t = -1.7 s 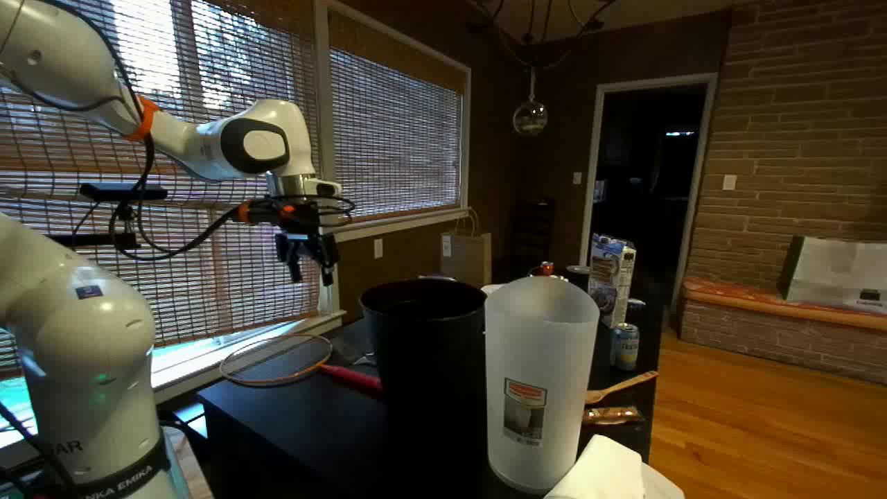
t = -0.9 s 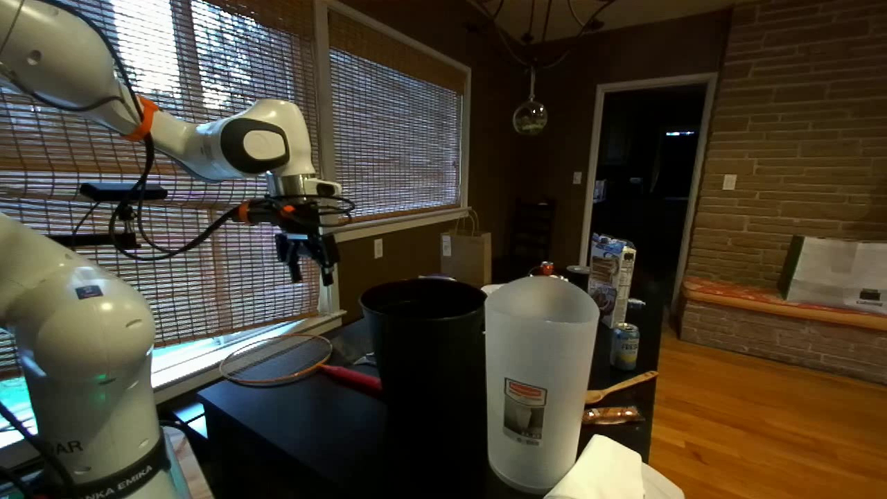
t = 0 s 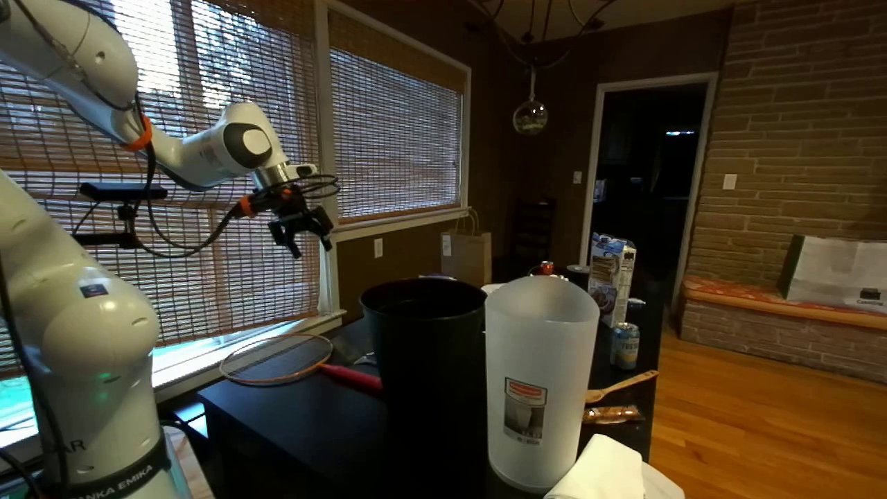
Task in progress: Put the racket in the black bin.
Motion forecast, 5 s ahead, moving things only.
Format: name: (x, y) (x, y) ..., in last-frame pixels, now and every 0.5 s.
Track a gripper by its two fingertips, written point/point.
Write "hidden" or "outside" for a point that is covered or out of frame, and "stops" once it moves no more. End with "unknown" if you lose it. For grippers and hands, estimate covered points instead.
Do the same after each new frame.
gripper: (330, 249)/(302, 257) (309, 263)/(281, 269) (308, 264)/(280, 270) (283, 275)/(254, 277) (281, 300)/(255, 301) (282, 306)/(256, 305) (274, 314)/(248, 314) (275, 324)/(249, 327) (267, 326)/(242, 333) (267, 333)/(243, 341) (269, 335)/(245, 344)

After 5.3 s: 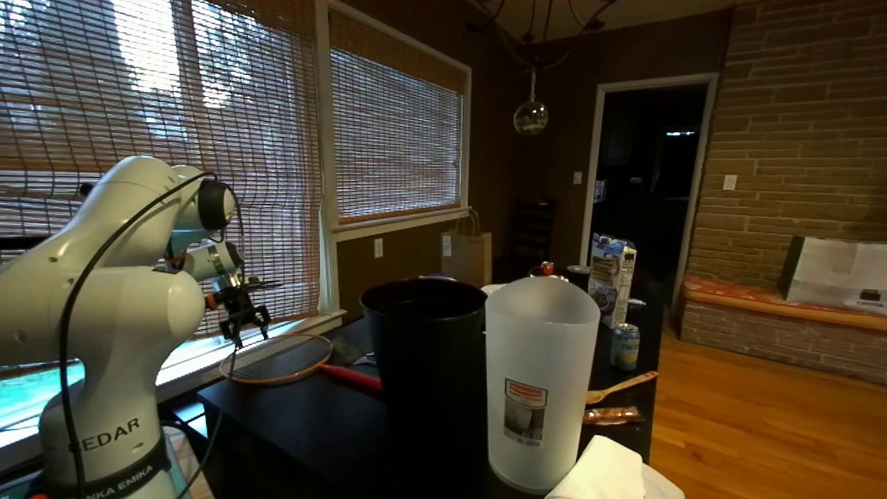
orange racket: (302, 365) (313, 357) (324, 350) (328, 346) (329, 345) (331, 345) (331, 345) (332, 345) (337, 340) stops
gripper: (268, 337)/(246, 346) (267, 341)/(253, 347) (265, 344)/(261, 345) (266, 344)/(262, 346) (266, 344)/(263, 346) (271, 342)/(259, 347) (276, 337)/(252, 348) (277, 342)/(258, 352) (275, 347)/(269, 350) (279, 345)/(274, 348) (288, 338)/(270, 348)

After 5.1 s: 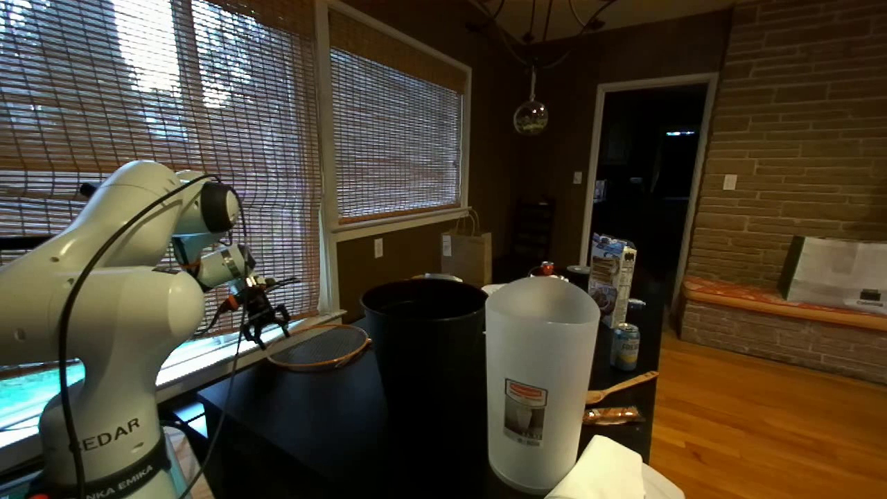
orange racket: (341, 344) (341, 344) (341, 344) (341, 343) (346, 338) (349, 333) (350, 327) (353, 325) (358, 318) (363, 306) (366, 291)
gripper: (289, 335)/(268, 347) (288, 328)/(265, 345) (292, 328)/(270, 347) (294, 332)/(278, 347) (292, 337)/(287, 343) (296, 328)/(293, 330) (299, 316)/(297, 318) (304, 311)/(302, 313) (309, 300)/(307, 302) (311, 279)/(310, 281) (315, 261)/(313, 263)

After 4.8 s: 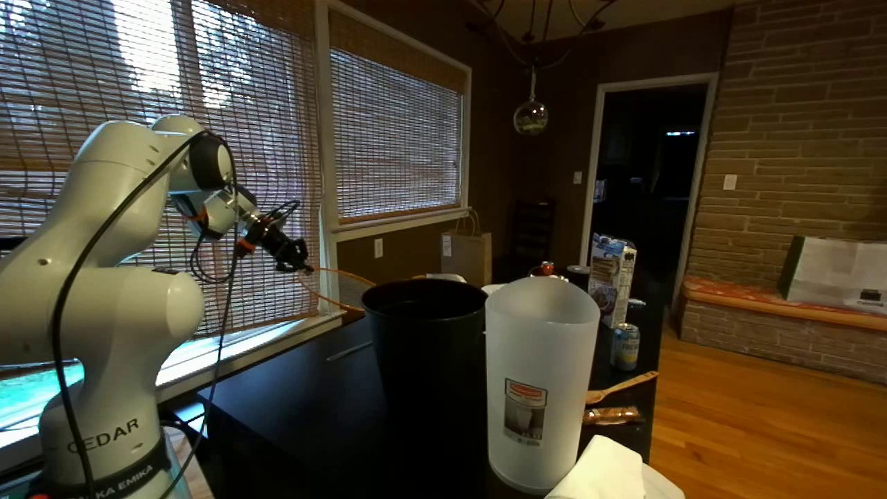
orange racket: (364, 298) (368, 280) (365, 260) (368, 249) (373, 231) (375, 201) (368, 195) (370, 194) (373, 193) (371, 194) (365, 198)
gripper: (313, 270)/(312, 272) (316, 246)/(314, 248) (314, 224)/(312, 226) (313, 209)/(312, 210) (322, 191)/(321, 193) (319, 158)/(318, 160) (315, 145)/(314, 147) (319, 145)/(318, 147) (325, 138)/(325, 140) (327, 133)/(327, 135) (323, 130)/(323, 132)

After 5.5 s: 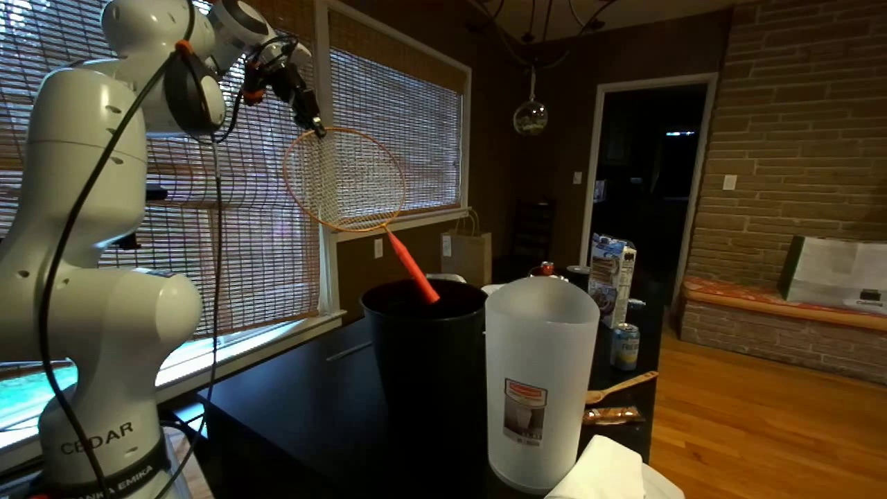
orange racket: (359, 201) (367, 214) (375, 227) (380, 238) (381, 244) (386, 250) (391, 264) (396, 278) stops
gripper: (325, 133)/(324, 135) (324, 144)/(323, 145) (351, 164)/(350, 165) (351, 168)/(350, 169) (357, 171)/(356, 172) (366, 175)/(364, 176) (372, 188)/(371, 189) (377, 200)/(376, 201) (380, 201)/(379, 202) (385, 210)/(381, 212) (391, 208)/(378, 213)

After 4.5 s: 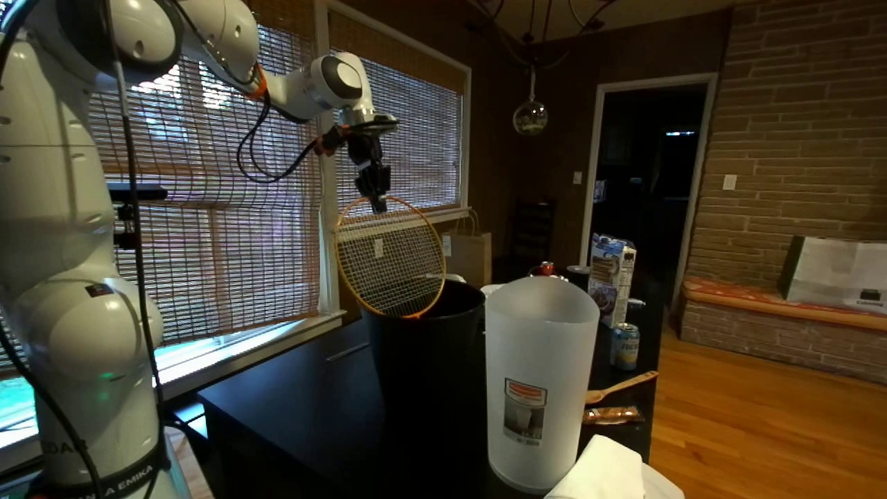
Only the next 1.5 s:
gripper: (385, 211)/(381, 213) (392, 207)/(378, 212) (384, 182)/(367, 191) (361, 122)/(349, 146)

